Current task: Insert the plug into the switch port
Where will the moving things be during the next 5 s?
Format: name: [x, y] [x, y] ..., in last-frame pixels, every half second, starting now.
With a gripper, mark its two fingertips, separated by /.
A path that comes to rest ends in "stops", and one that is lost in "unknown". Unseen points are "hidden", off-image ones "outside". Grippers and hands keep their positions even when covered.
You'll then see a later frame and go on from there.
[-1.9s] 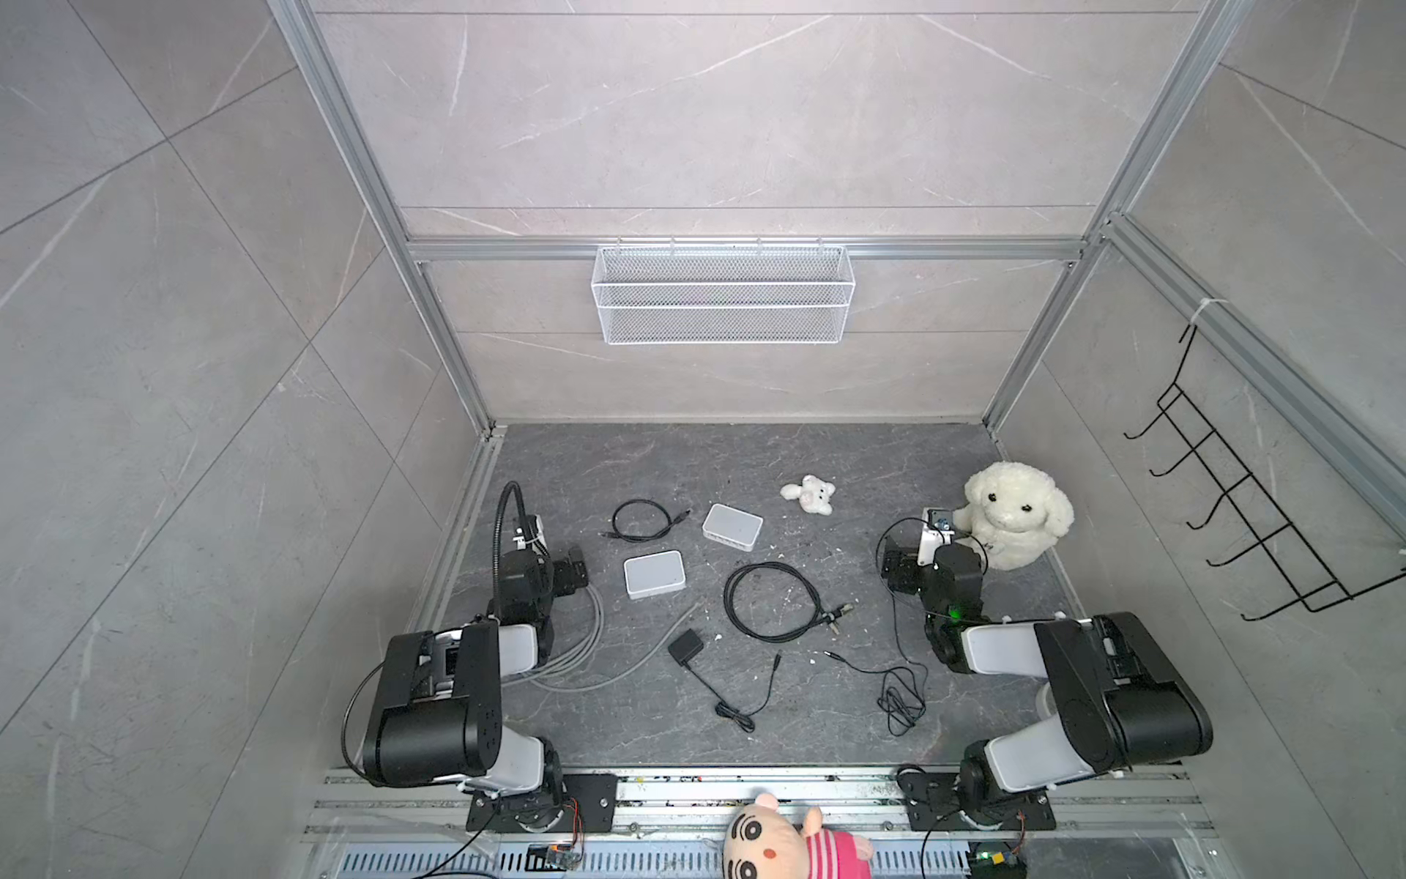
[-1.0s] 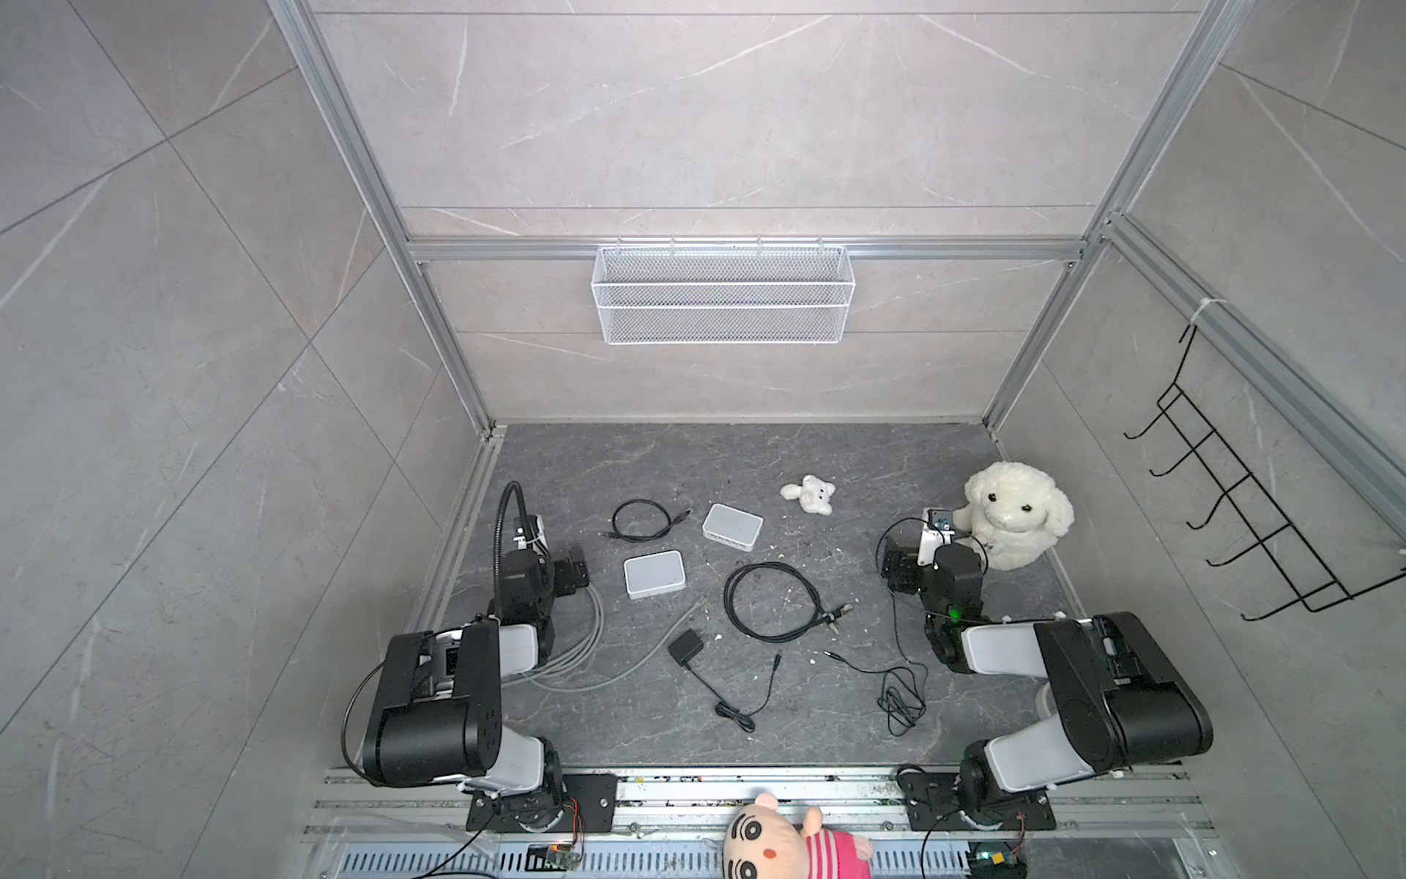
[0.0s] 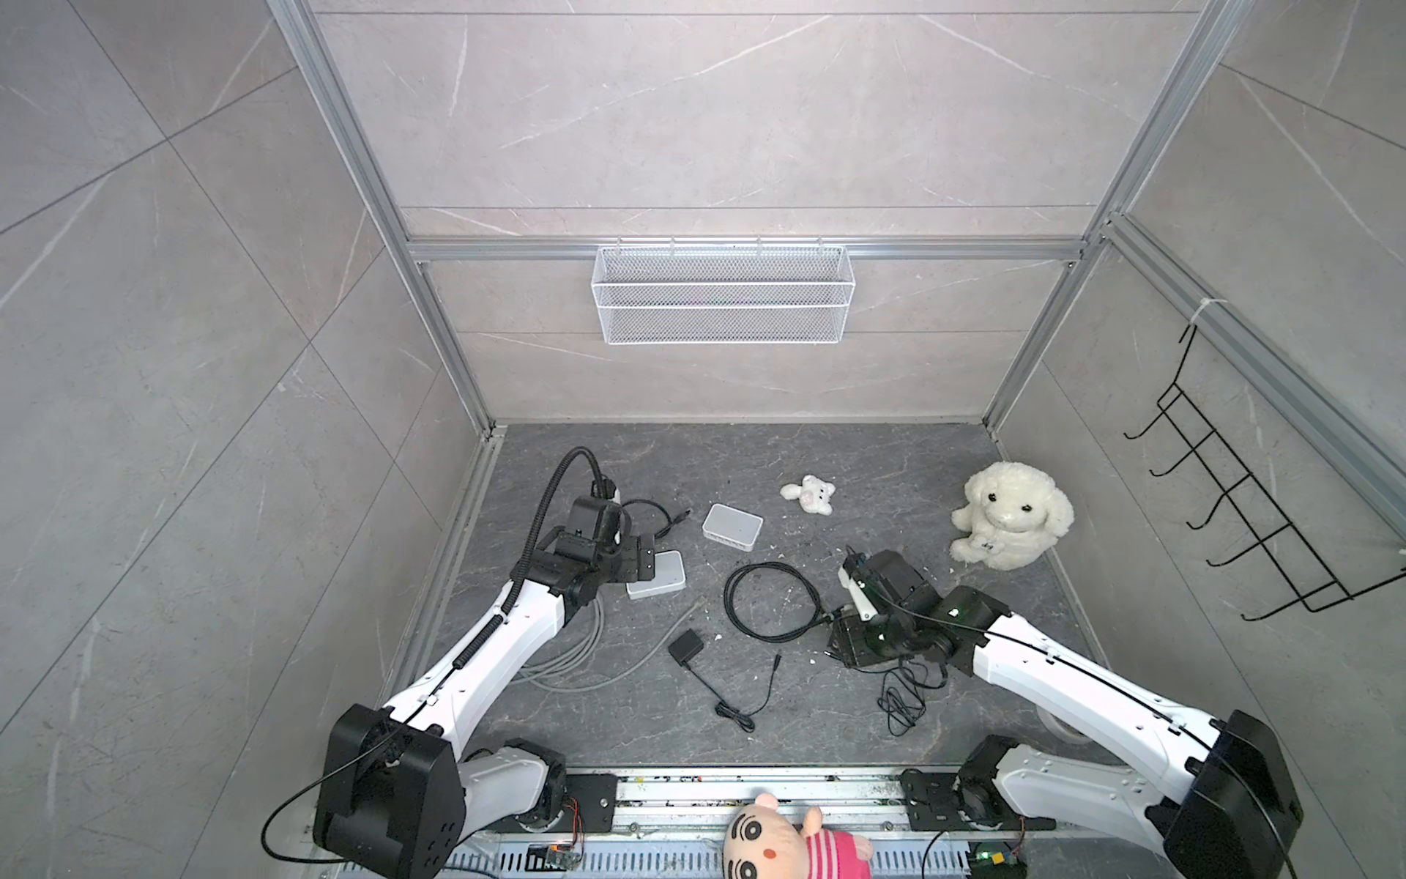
black power adapter with thin cord: [892, 655] [892, 655] [892, 655] [892, 655] [890, 655] [874, 650] [862, 645] stops
robot's left gripper: [590, 551]/[645, 549] [590, 541]/[645, 540] [594, 539]/[649, 538] [595, 521]/[651, 521] [610, 520]/[661, 521] [690, 553]/[719, 547] [766, 598]/[776, 592] [766, 614]/[775, 609] stops
robot's right gripper: [833, 646]/[865, 639] [846, 669]/[872, 662] [828, 663]/[850, 657] [833, 658]/[849, 655] [831, 655]/[835, 654] [801, 645]/[803, 644] [784, 638]/[787, 636] [781, 633]/[783, 631] [778, 630]/[781, 628] stops

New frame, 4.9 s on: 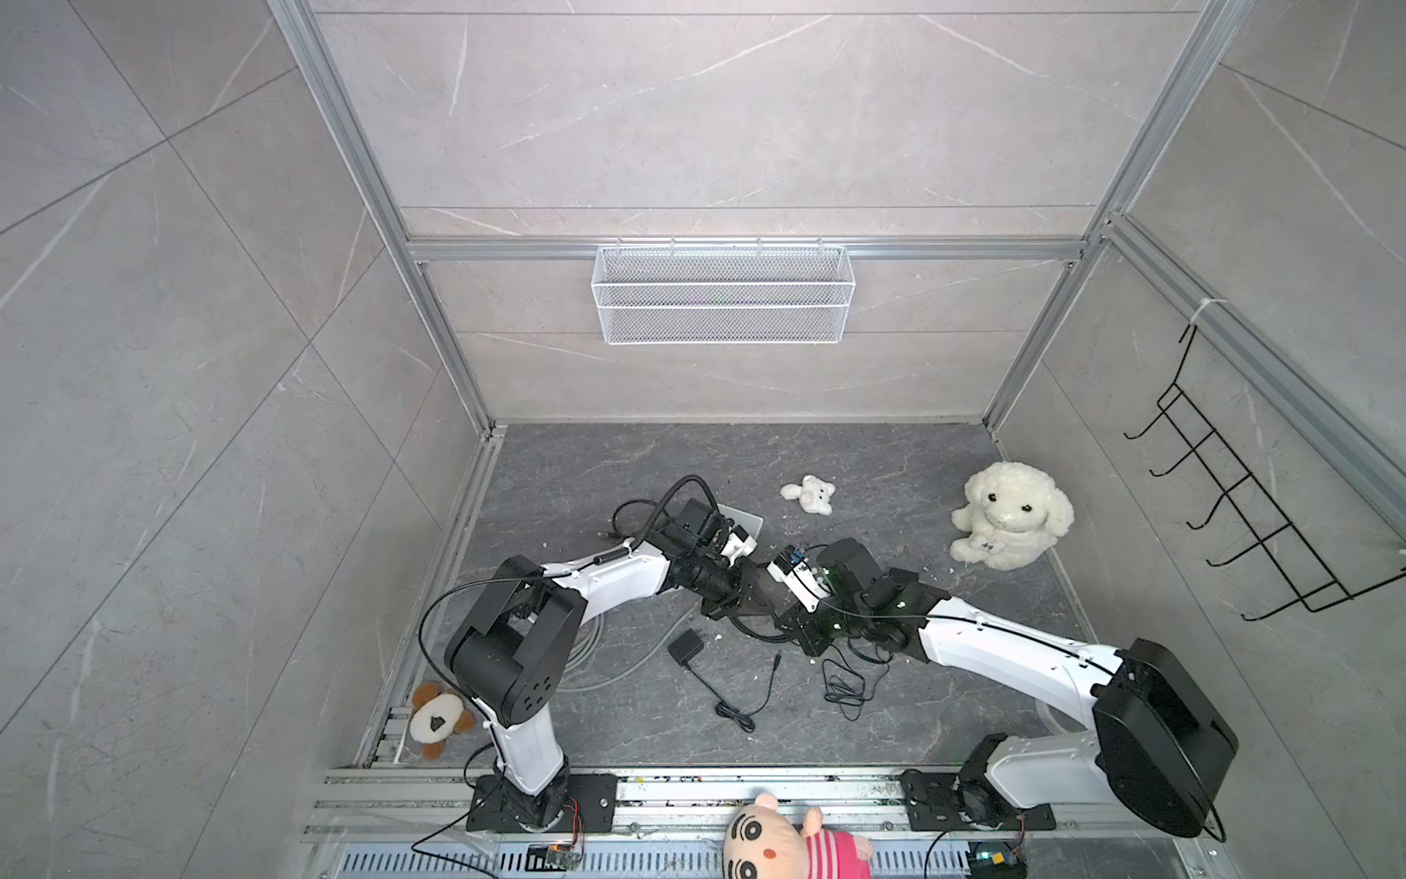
black power adapter with thin cord: [852, 639] [855, 642] [855, 642] [855, 642] [849, 631] [853, 611] [859, 589] [866, 567] [859, 573] stops
robot's left gripper: [773, 613]/[773, 613] [774, 612]/[775, 612] [775, 610]/[775, 610] [775, 610]/[776, 609] [725, 567]/[739, 558] [699, 501]/[715, 495] [690, 496]/[707, 491] [702, 496]/[719, 490] [711, 513]/[729, 508] stops
robot's right gripper: [777, 624]/[781, 621] [787, 639]/[805, 623] [778, 624]/[790, 612] [778, 619]/[781, 615] [780, 597]/[783, 595] [842, 521]/[846, 519] [888, 473]/[893, 471] [856, 470]/[861, 467] [784, 518]/[787, 514] [776, 537]/[778, 533] [772, 543]/[774, 539]

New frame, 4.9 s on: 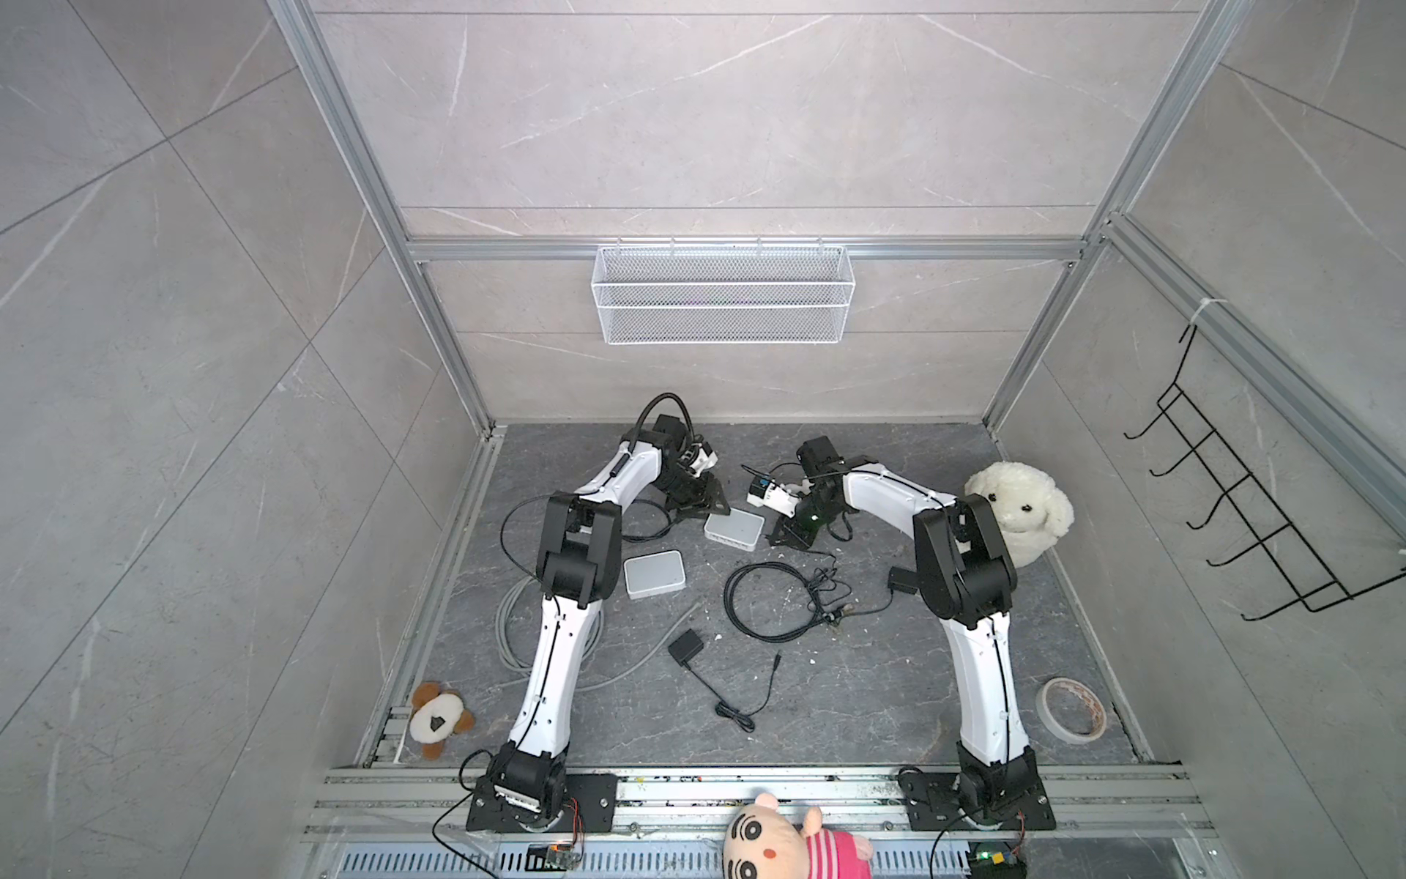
robot's left gripper: [713, 512]/[731, 509] [714, 514]/[731, 511] [715, 515]/[732, 513] [713, 517]/[730, 515] [712, 516]/[727, 514] [713, 512]/[728, 511] [715, 513]/[730, 511] [707, 500]/[726, 497] [663, 493]/[682, 498] [670, 520]/[685, 527] [672, 527]/[676, 529]
robot's right gripper: [773, 543]/[775, 539] [770, 540]/[772, 536] [771, 540]/[773, 537] [767, 535]/[769, 532] [764, 533]/[766, 529] [762, 534]/[764, 530] [761, 534]/[769, 518] [776, 513]/[792, 496] [747, 506]/[765, 494] stops

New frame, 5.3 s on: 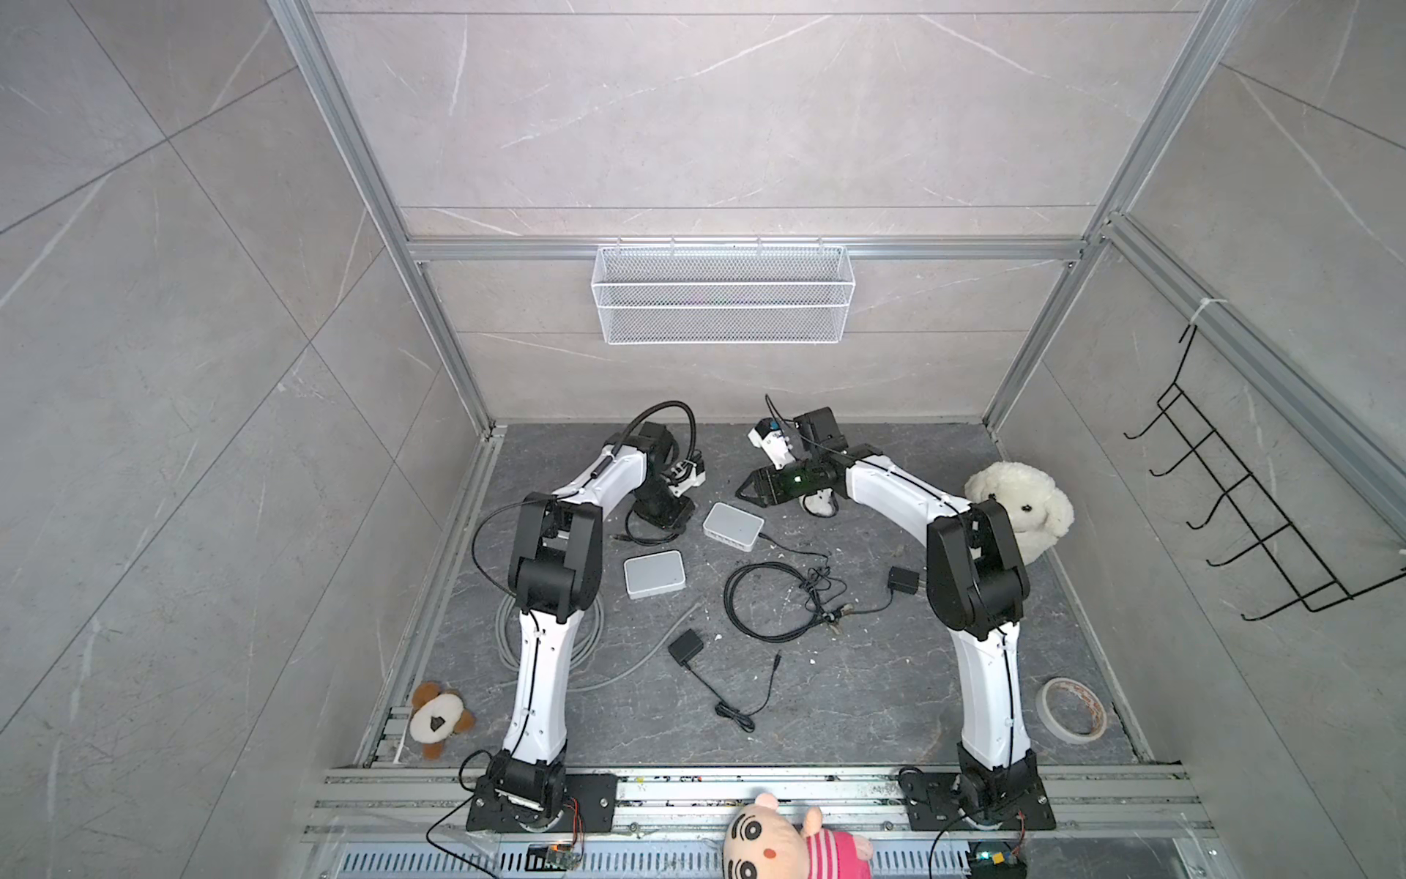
short black looped Ethernet cable: [653, 523] [677, 508] [681, 512] [685, 514] [694, 521] [703, 512] [699, 519] [696, 516] [696, 519] [692, 519] [683, 532]
robot's left gripper: [682, 526]/[683, 527] [706, 509]/[707, 509] [710, 510]/[711, 511] [711, 510]/[712, 511] [704, 507]/[716, 512] [722, 500]/[735, 506] [715, 499]/[730, 504] [718, 497]/[730, 501] [724, 499]/[728, 501] [718, 501]/[721, 502] [711, 526]/[714, 528]
robot's right gripper: [738, 494]/[755, 488] [722, 466]/[736, 474] [720, 469]/[728, 476] [713, 484]/[718, 488] [726, 485]/[729, 488] [733, 481]/[735, 485] [732, 485]/[734, 488] [731, 484]/[733, 487] [730, 481]/[733, 487] [761, 474]/[771, 488] [758, 494]/[775, 504]

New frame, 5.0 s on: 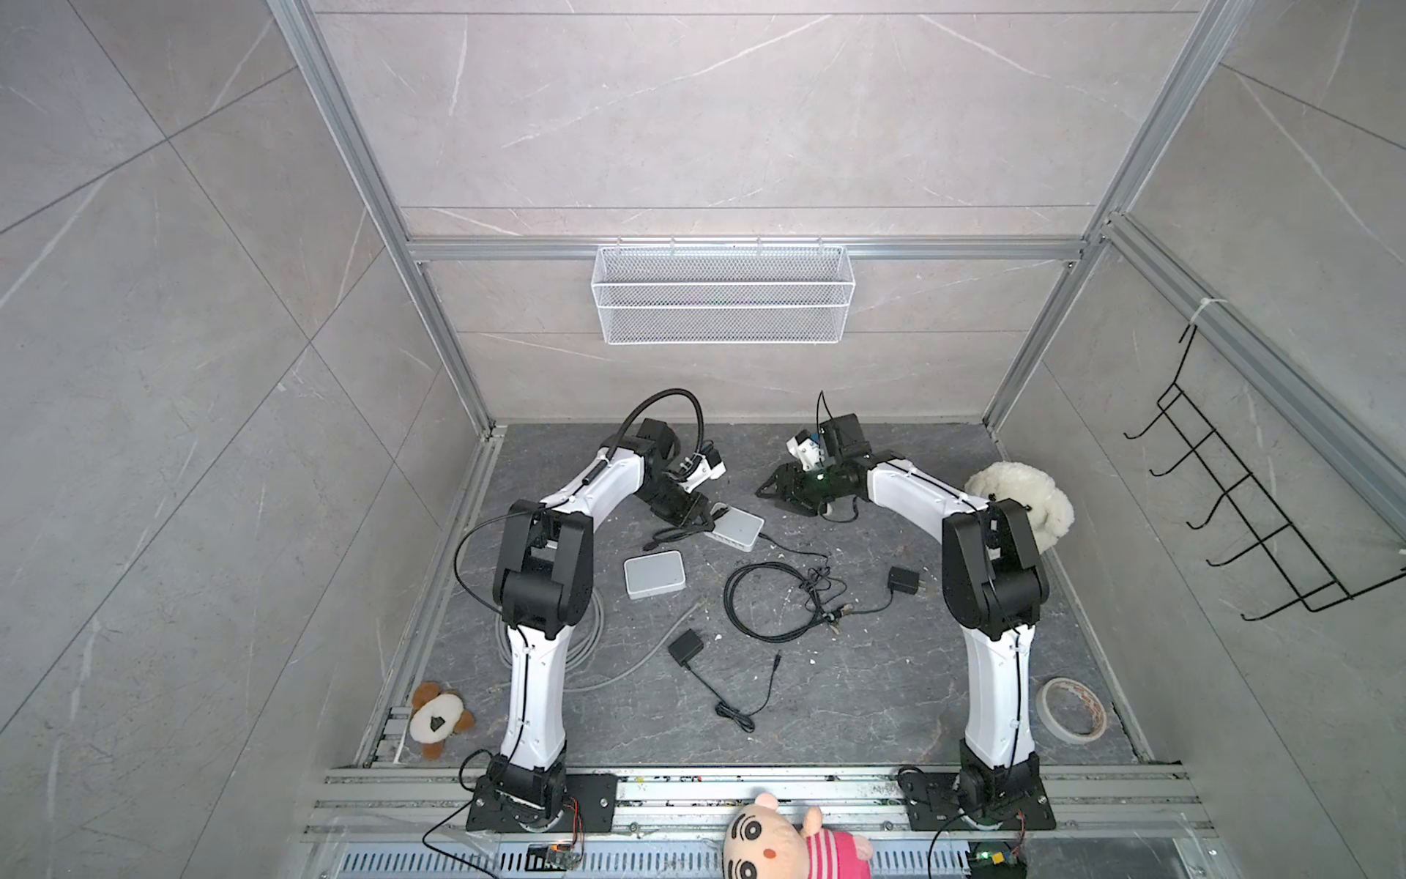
short black looped Ethernet cable: [683, 532] [685, 536] [688, 534] [690, 534] [690, 532] [705, 530] [707, 521] [710, 519] [714, 519] [716, 510] [727, 514]
robot's right gripper: [758, 494]/[775, 504] [735, 501]/[749, 507] [722, 498]/[733, 504] [715, 500]/[721, 503] [718, 503]/[721, 505] [731, 501]/[733, 505] [734, 499]/[737, 503] [734, 498]/[736, 502] [732, 487]/[740, 500] [756, 453]/[764, 461] [748, 458]/[749, 460]

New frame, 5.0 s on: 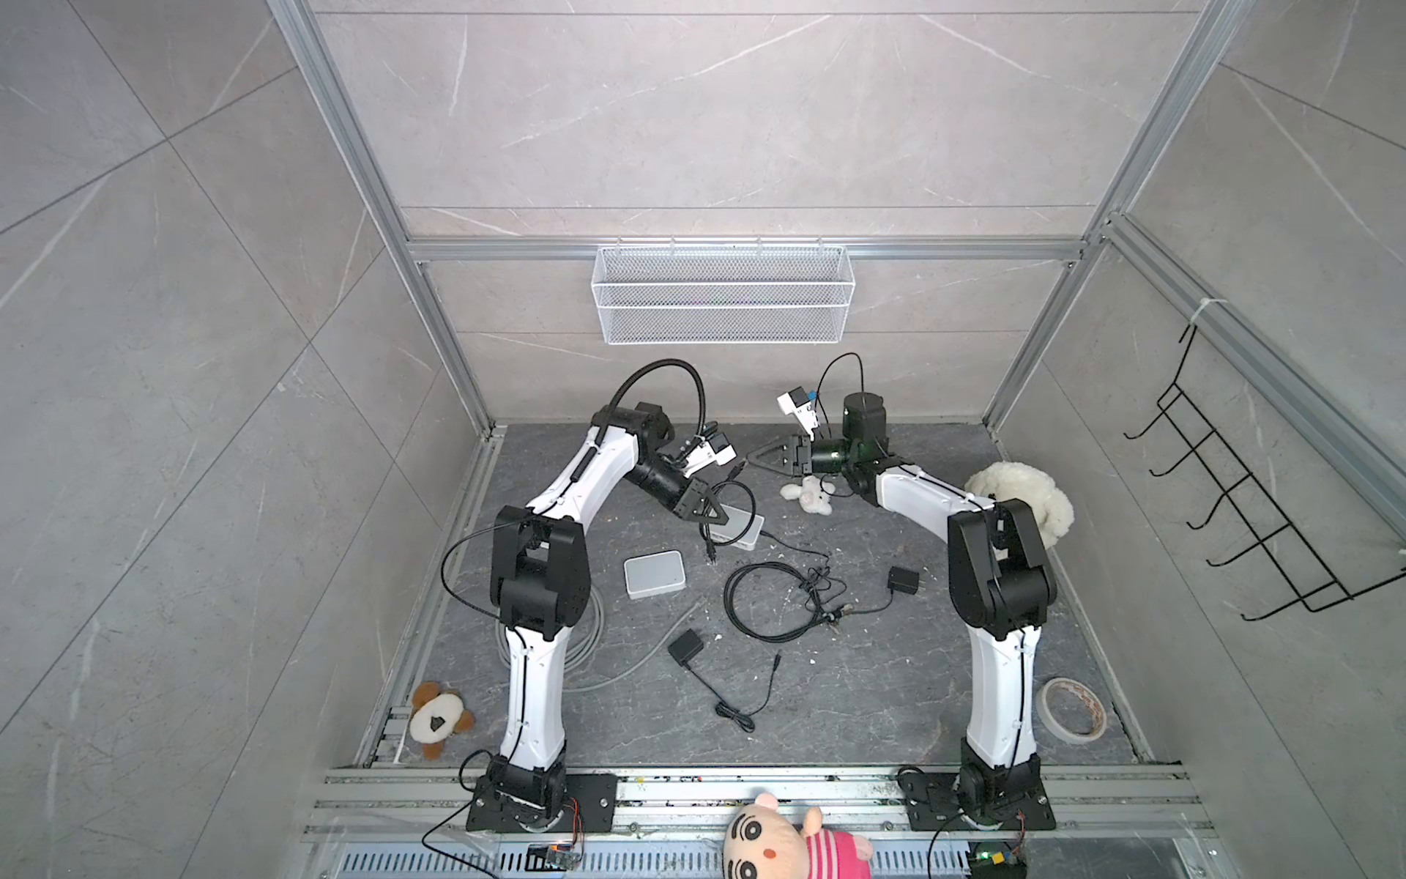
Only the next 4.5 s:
short black looped Ethernet cable: [727, 514] [727, 514] [730, 521] [747, 555] [752, 569] [749, 569] [747, 569] [739, 577] stops
robot's left gripper: [726, 521]/[727, 522] [727, 520]/[728, 521] [723, 522]/[728, 525] [721, 502]/[737, 512] [748, 516]/[766, 530] [752, 515]/[768, 527] [758, 524]/[763, 529] [747, 533]/[750, 536] stops
robot's right gripper: [748, 458]/[749, 460] [736, 461]/[737, 463] [738, 471]/[739, 473] [757, 507]/[760, 510] [766, 522]/[770, 526] [767, 518]/[771, 522] [768, 517]/[772, 521] [765, 508]/[777, 521] [760, 502]/[772, 514] [749, 524]/[756, 531]

